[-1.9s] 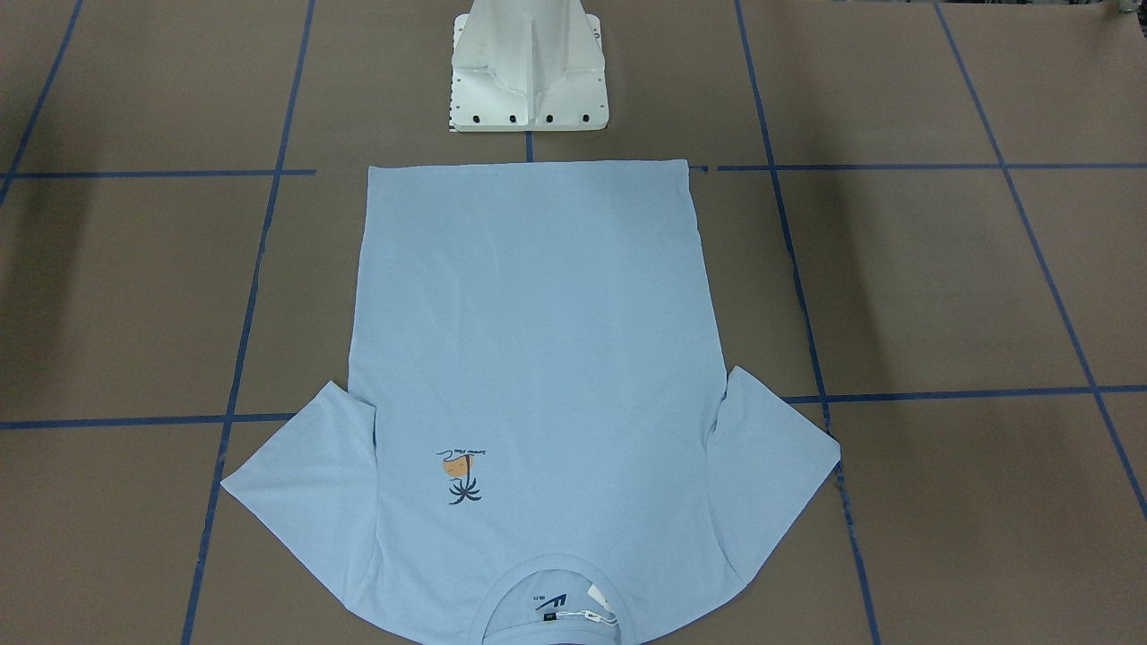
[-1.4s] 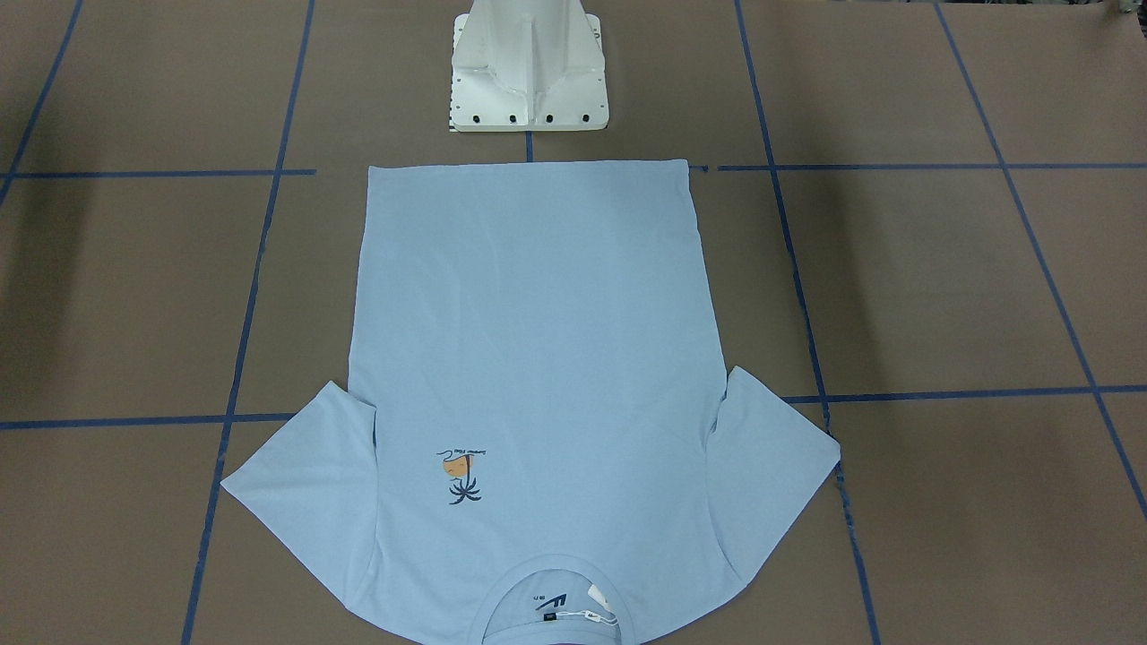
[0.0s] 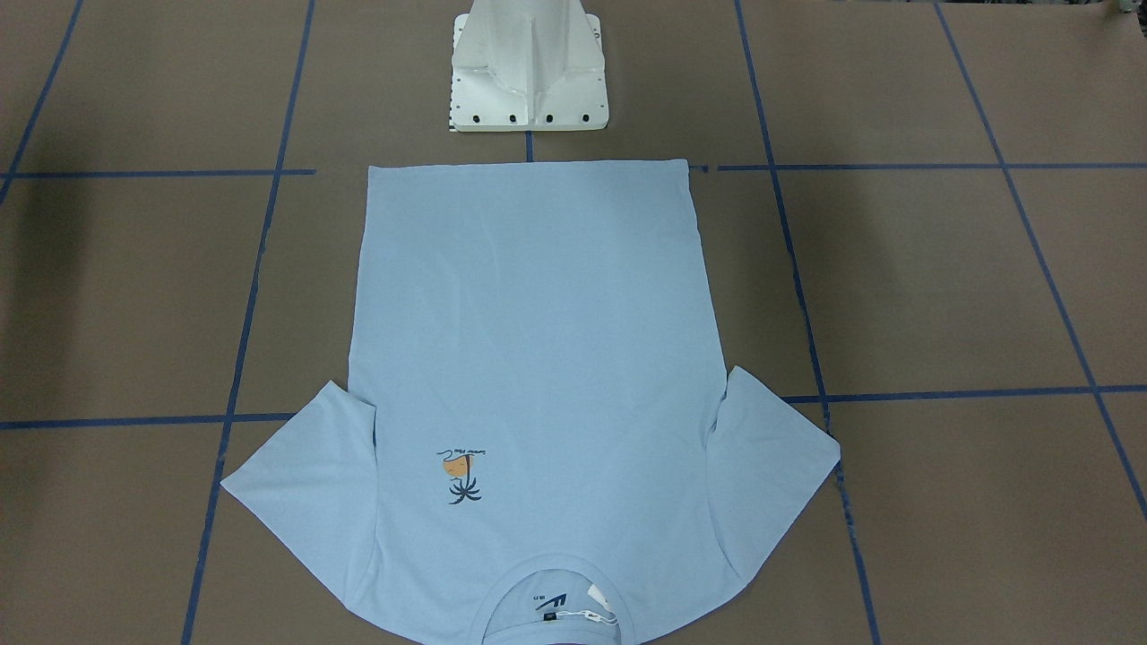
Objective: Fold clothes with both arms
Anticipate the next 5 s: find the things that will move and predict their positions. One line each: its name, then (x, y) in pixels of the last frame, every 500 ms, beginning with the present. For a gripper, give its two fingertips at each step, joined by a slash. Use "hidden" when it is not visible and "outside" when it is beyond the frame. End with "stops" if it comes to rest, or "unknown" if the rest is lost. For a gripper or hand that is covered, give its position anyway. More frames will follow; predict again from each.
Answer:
robot's right gripper: outside (40, 392)/outside (169, 470)/(106, 483) (244, 475)/(192, 483) (252, 484)/(209, 491) (251, 484)/(214, 490) (249, 483)/(218, 487) (251, 486)/(250, 487) (333, 484)/(332, 484) (409, 476)/(408, 476) (426, 481)/(425, 481)

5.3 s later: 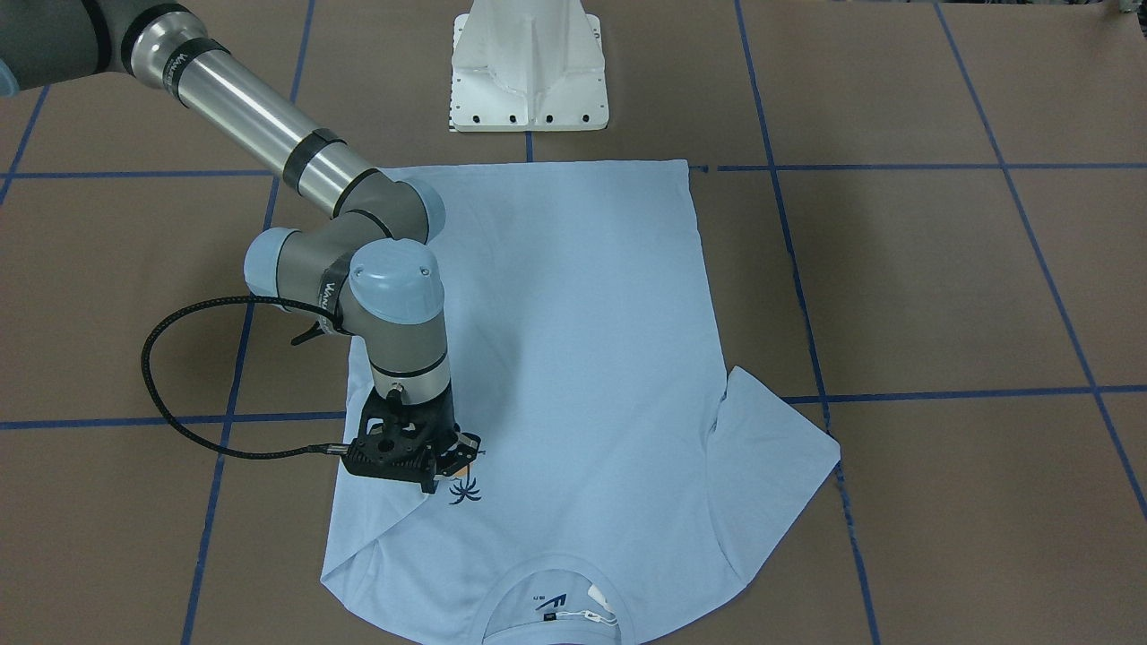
robot's left gripper: outside outside outside/(1118, 310) (1055, 386)/(987, 373) (921, 430)/(881, 430) (859, 452)/(825, 455) (847, 454)/(815, 456) (832, 453)/(815, 454) (804, 456)/(803, 456) (713, 452)/(712, 452) (665, 454)/(664, 455)
robot's right gripper: (431, 487)/(431, 487) (456, 488)/(438, 486) (464, 478)/(395, 477) (319, 478)/(231, 489) (228, 478)/(136, 495) stops

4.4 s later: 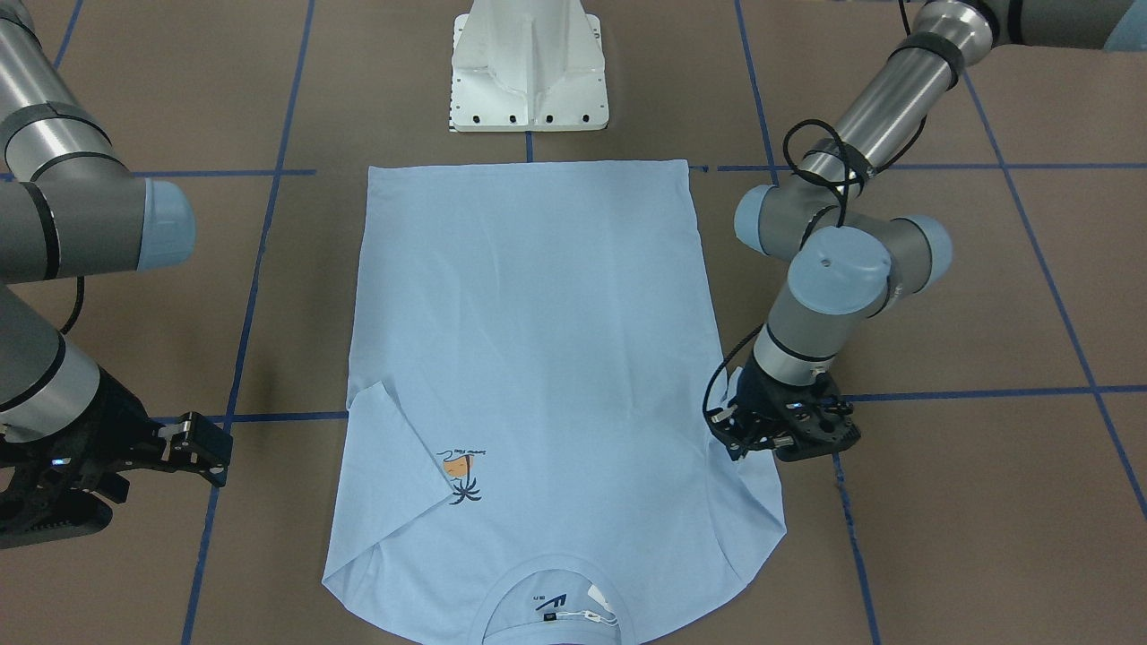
robot's left gripper: (739, 455)/(738, 455) (669, 452)/(668, 452) (663, 456)/(658, 458) (695, 424)/(638, 430) (714, 321)/(655, 316) (725, 206)/(673, 199) (699, 168)/(660, 169) (694, 170)/(663, 172) (691, 172)/(664, 174) (689, 172)/(664, 174) (673, 171)/(673, 171)
robot's right gripper: (221, 478)/(130, 493) (224, 476)/(134, 491) (232, 472)/(143, 488) (294, 421)/(212, 434) (363, 275)/(296, 279) (395, 174)/(338, 176) (392, 156)/(340, 161) stops

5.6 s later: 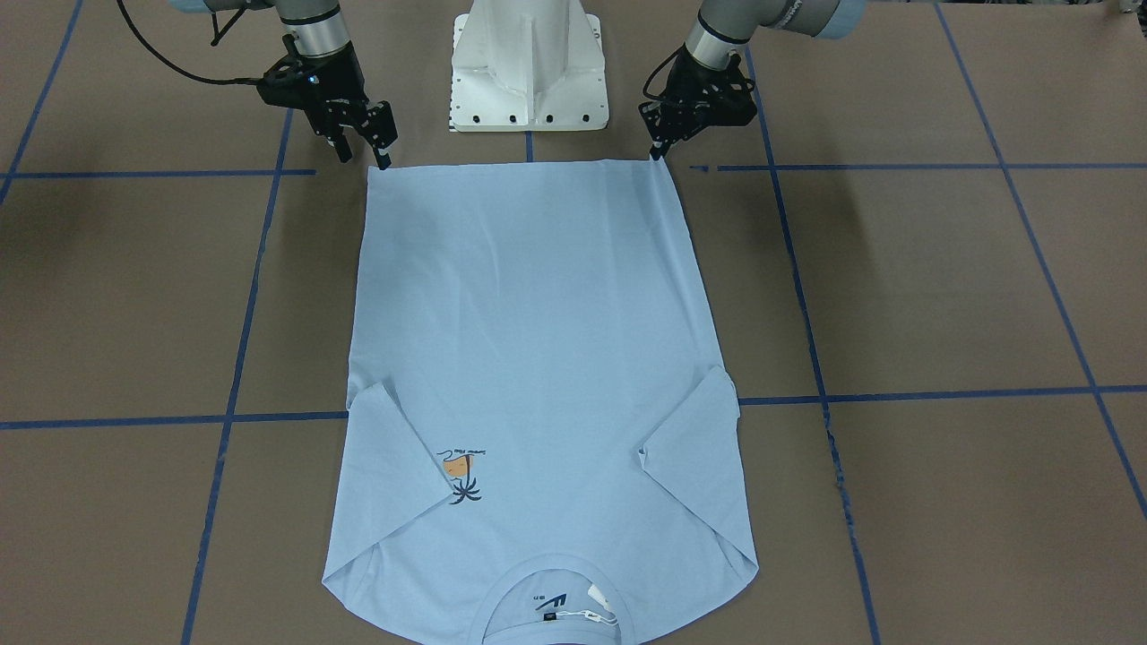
light blue T-shirt: (538, 410) (537, 410) (536, 410) (536, 410) (536, 365) (545, 290) (553, 318) (559, 364) (561, 369) stops
robot's left gripper: (655, 160)/(654, 160) (651, 157)/(650, 157) (649, 156)/(648, 156) (648, 156)/(647, 156) (640, 96)/(639, 96) outside (694, 125)/(693, 125) (747, 262)/(746, 262) (757, 355)/(756, 356) (761, 403)/(760, 403) (761, 404)/(761, 404)
robot's right gripper: (386, 169)/(349, 162) (386, 174)/(352, 167) (384, 175)/(361, 170) (377, 173)/(373, 172) (364, 134)/(363, 134) (348, 66)/(348, 66) (372, 150)/(371, 150) (374, 289)/(374, 289) (397, 392)/(396, 392) (383, 427)/(382, 427) (369, 440)/(368, 440)

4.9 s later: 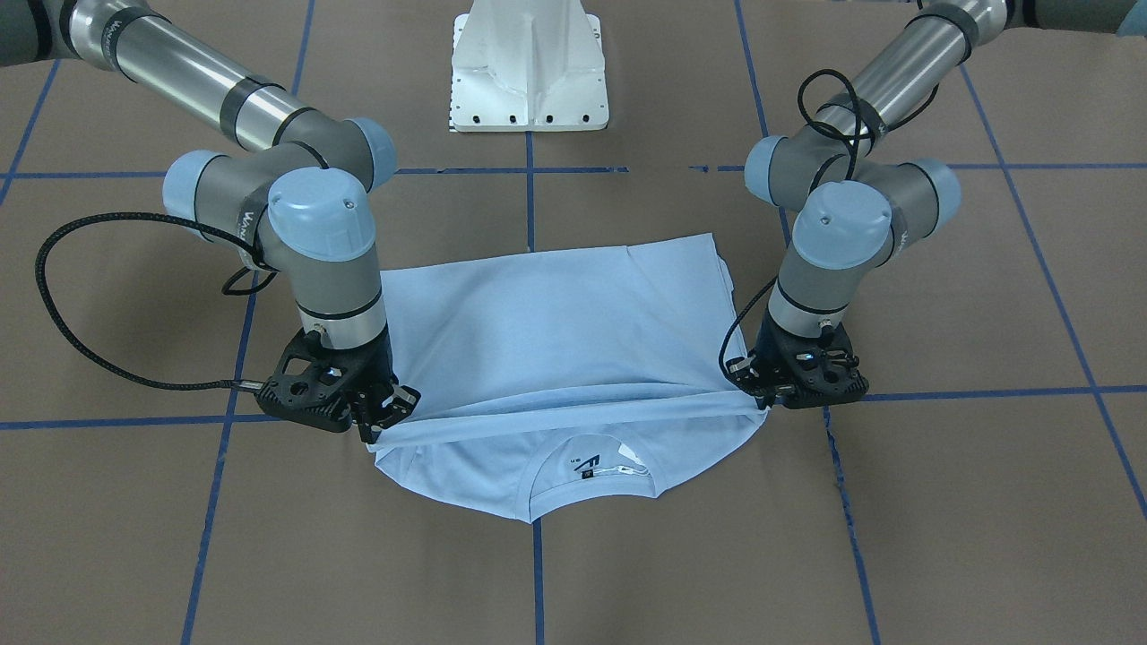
robot's left gripper: (762, 404)/(761, 404) (762, 405)/(761, 405) (780, 410)/(759, 411) (801, 367)/(736, 363) (772, 266)/(716, 262) (728, 248)/(704, 247) (718, 243)/(697, 242) stops
robot's right gripper: (371, 439)/(370, 439) (366, 442)/(365, 442) (380, 437)/(366, 433) (389, 442)/(329, 434) (395, 439)/(323, 431) stops

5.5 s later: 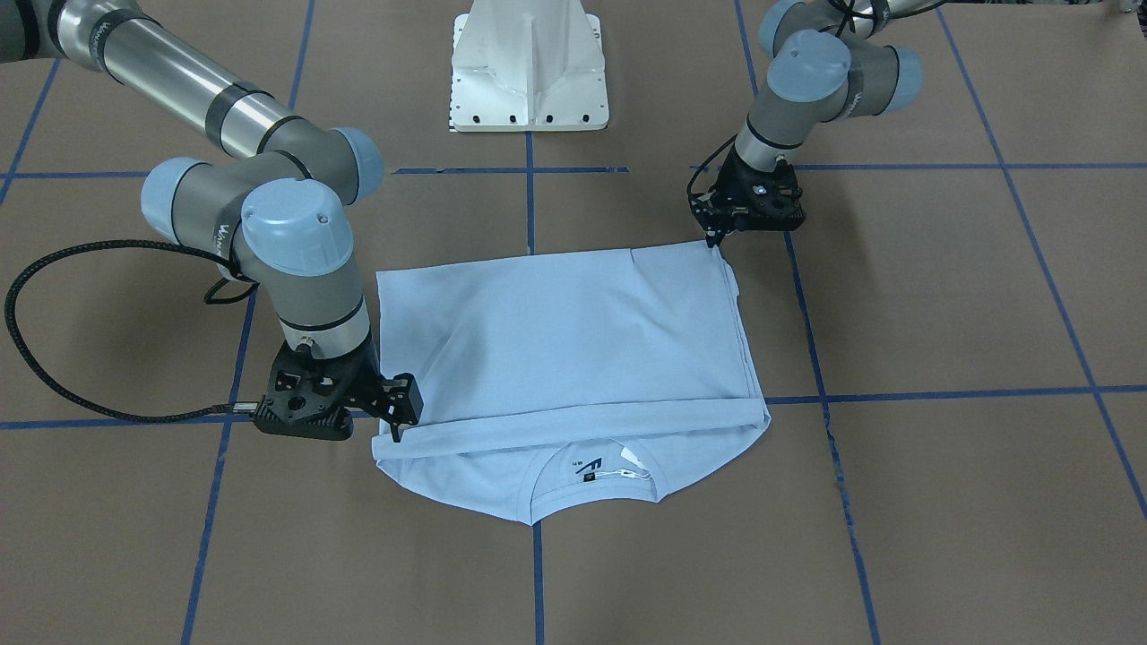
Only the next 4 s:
light blue T-shirt: (566, 376) (576, 381) (635, 410) (698, 442) (709, 447) stops
robot's left gripper: (714, 245)/(706, 245) (737, 262)/(736, 262) (849, 371)/(848, 371) (920, 517)/(919, 516) (945, 551)/(923, 549) (999, 523)/(920, 506) stops
robot's right gripper: (396, 436)/(324, 428) (399, 435)/(326, 427) (402, 435)/(329, 427) (408, 429)/(335, 422) (444, 413)/(373, 405) (534, 399)/(467, 388) (558, 386)/(512, 379) (559, 374)/(518, 368) (553, 368)/(519, 363)

